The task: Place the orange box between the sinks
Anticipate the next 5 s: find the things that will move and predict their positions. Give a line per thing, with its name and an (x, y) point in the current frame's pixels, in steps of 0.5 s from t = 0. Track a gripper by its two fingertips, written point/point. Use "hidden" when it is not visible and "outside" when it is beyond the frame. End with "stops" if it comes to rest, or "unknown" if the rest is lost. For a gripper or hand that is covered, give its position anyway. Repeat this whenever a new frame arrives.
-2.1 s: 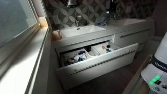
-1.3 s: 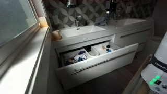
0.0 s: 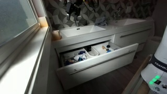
orange box: (57, 35) (57, 35) (57, 35) (57, 35) (57, 35) (57, 35) (57, 35) (57, 35) (56, 33) (60, 29) (74, 22)
gripper: (75, 21)/(68, 20) (71, 23)/(63, 22) (71, 23)/(63, 22) (72, 28)/(63, 28) (67, 29)/(58, 28) (66, 31)/(58, 30) (64, 32)/(59, 31) (63, 32)/(58, 31) (61, 34)/(58, 34) (61, 26)/(61, 26) (77, 16)/(76, 17)

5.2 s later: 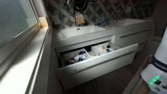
orange box: (80, 19) (81, 19) (85, 18) (98, 14) (101, 17) (101, 18) (103, 20) (105, 22) (105, 23) (105, 24) (105, 24)
gripper: (82, 15)/(82, 15) (83, 16)/(83, 16) (88, 15)/(88, 15) (102, 11)/(101, 11) (103, 15)/(103, 15) (103, 15)/(103, 15) (105, 18)/(105, 18) (107, 21)/(106, 20) (106, 23)/(106, 23) (106, 22)/(105, 21) (109, 12)/(103, 12)

